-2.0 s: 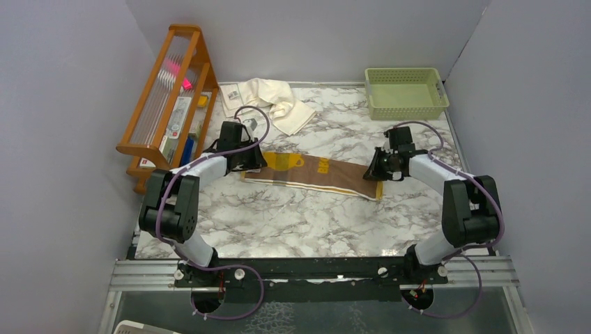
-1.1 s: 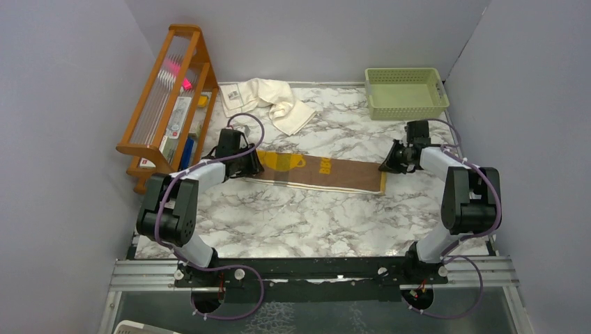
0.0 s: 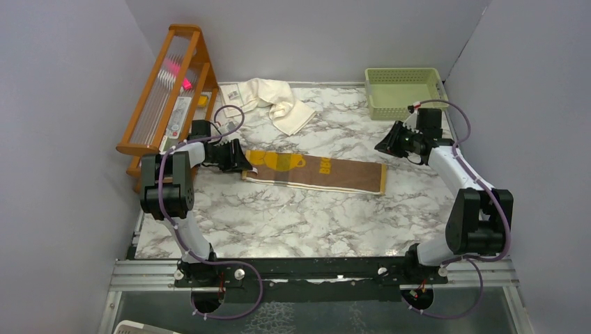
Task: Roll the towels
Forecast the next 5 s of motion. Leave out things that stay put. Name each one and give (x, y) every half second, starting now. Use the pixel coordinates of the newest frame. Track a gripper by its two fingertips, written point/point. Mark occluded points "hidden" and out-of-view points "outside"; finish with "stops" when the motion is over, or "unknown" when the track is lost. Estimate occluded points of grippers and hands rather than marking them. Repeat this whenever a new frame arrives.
brown and yellow towel: (314, 173) (305, 171) (291, 168) (281, 165) (291, 167) (295, 168) stops
robot's left gripper: (246, 169)/(253, 168) (254, 172)/(254, 172) (226, 152)/(226, 152) (255, 151)/(255, 151) (297, 155)/(297, 155) (307, 169)/(307, 169) (313, 163)/(313, 163) (312, 171)/(313, 172) (317, 165)/(330, 169) (280, 140)/(286, 140) (275, 148)/(276, 148)
robot's right gripper: (376, 147)/(380, 149) (375, 150)/(378, 152) (374, 152)/(377, 153) (374, 152)/(377, 154) (375, 151)/(378, 153) (375, 154)/(378, 155) (375, 154)/(378, 156) (375, 155)/(378, 157) (374, 157)/(378, 158) (340, 155)/(345, 155) (300, 160)/(304, 160)

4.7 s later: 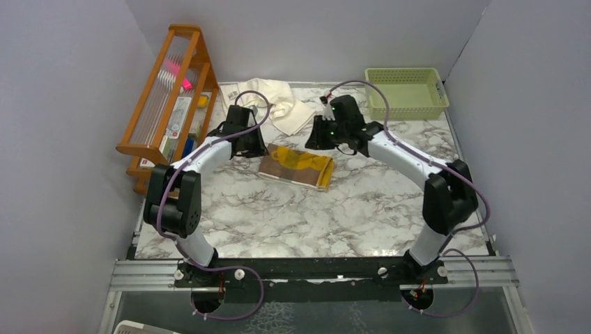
brown and yellow towel: (296, 167) (296, 168) (295, 169) (300, 170) (307, 167) (310, 165) (309, 165) (309, 165) (309, 165) (309, 166) (308, 170)
robot's left gripper: (268, 153)/(269, 153) (275, 156)/(276, 156) (272, 166)/(272, 166) (279, 180)/(279, 180) (302, 189)/(302, 189) (286, 142)/(292, 139) (262, 165)/(268, 161) (258, 167)/(263, 164) (258, 168)/(263, 164) (257, 170)/(263, 166) (261, 170)/(266, 168)
robot's right gripper: (307, 145)/(311, 145) (306, 172)/(310, 173) (317, 179)/(321, 179) (323, 171)/(327, 171) (322, 144)/(328, 143) (314, 129)/(324, 121) (291, 193)/(295, 184) (287, 191)/(289, 183) (292, 197)/(295, 189) (291, 191)/(292, 190) (290, 195)/(291, 194)

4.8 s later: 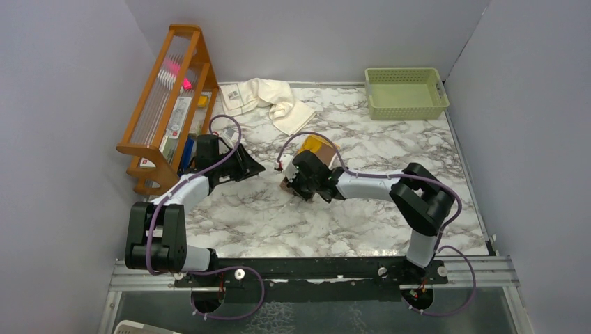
brown and yellow towel: (309, 167) (307, 174) (307, 176) (307, 176) (307, 173) (307, 173) (307, 173) (306, 171) (300, 166) (292, 163) (292, 163)
robot's left gripper: (259, 171)/(264, 168) (269, 174)/(273, 172) (289, 180)/(290, 180) (292, 186)/(292, 186) (292, 182)/(292, 182) (292, 182)/(292, 182) (292, 182)/(292, 182) (292, 182)/(292, 182) (290, 178)/(290, 178) stops
robot's right gripper: (293, 193)/(294, 192) (297, 186)/(297, 185) (295, 192)/(296, 192) (295, 192)/(296, 192) (302, 171)/(304, 169) (292, 192)/(295, 187) (293, 198)/(296, 192) (295, 202)/(298, 195) (299, 188)/(301, 186) stops

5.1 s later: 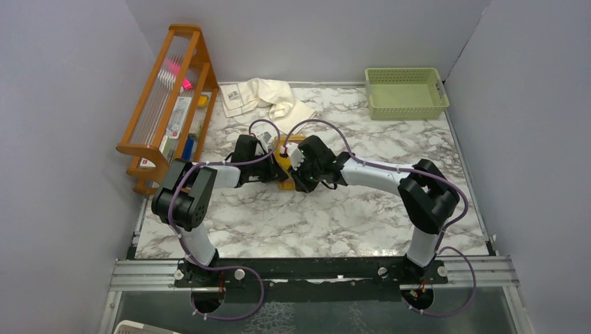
robot's left gripper: (287, 176)/(287, 176) (287, 176)/(287, 176) (287, 176)/(287, 176) (286, 176)/(286, 176) (279, 161)/(285, 159) (287, 176)/(290, 175) stops
robot's right gripper: (296, 189)/(297, 188) (304, 177)/(304, 177) (304, 181)/(305, 180) (303, 176)/(303, 176) (300, 175)/(301, 175) (300, 175)/(301, 175) (295, 148)/(312, 136) (285, 133)/(304, 112) (311, 188)/(314, 165) (301, 194)/(300, 173) (290, 188)/(289, 173)

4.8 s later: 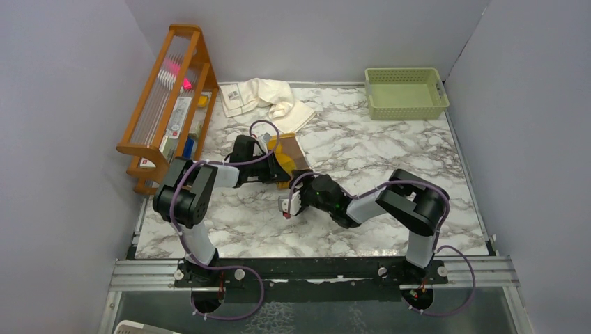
brown and yellow towel: (289, 161) (289, 161) (288, 170) (288, 179) (287, 188) stops
robot's left gripper: (288, 178)/(290, 178) (288, 178)/(290, 177) (287, 177)/(289, 176) (260, 159)/(266, 156) (260, 176)/(265, 174) (266, 187)/(270, 185) (269, 190)/(272, 189) (270, 197)/(271, 196) stops
robot's right gripper: (292, 189)/(290, 173) (293, 185)/(292, 173) (291, 179)/(291, 177) (289, 182)/(289, 180) (281, 206)/(282, 205) (273, 208)/(274, 207) (275, 204)/(276, 204) (275, 204)/(275, 204) (274, 192)/(285, 185) (281, 212)/(284, 190) (281, 212)/(281, 194)

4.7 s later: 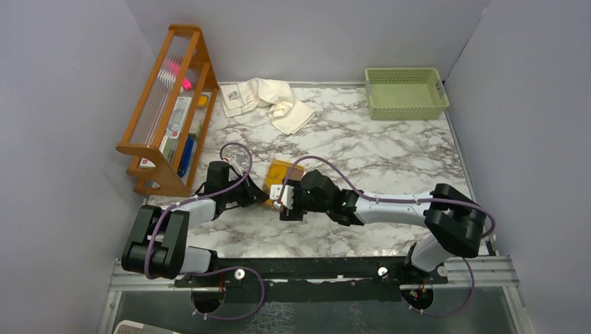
robot's left gripper: (268, 196)/(268, 196) (268, 196)/(268, 196) (268, 196)/(268, 196) (267, 196)/(268, 195) (257, 174)/(261, 172) (258, 178)/(262, 177) (270, 186)/(273, 184) (274, 191)/(276, 190) stops
robot's right gripper: (280, 211)/(281, 191) (282, 213)/(281, 196) (286, 218)/(285, 204) (282, 208)/(282, 204) (285, 207)/(285, 204) (290, 199)/(291, 198) (287, 202)/(289, 202) (288, 201)/(289, 200) (291, 191)/(296, 177) (291, 209)/(290, 194) (290, 210)/(287, 183)

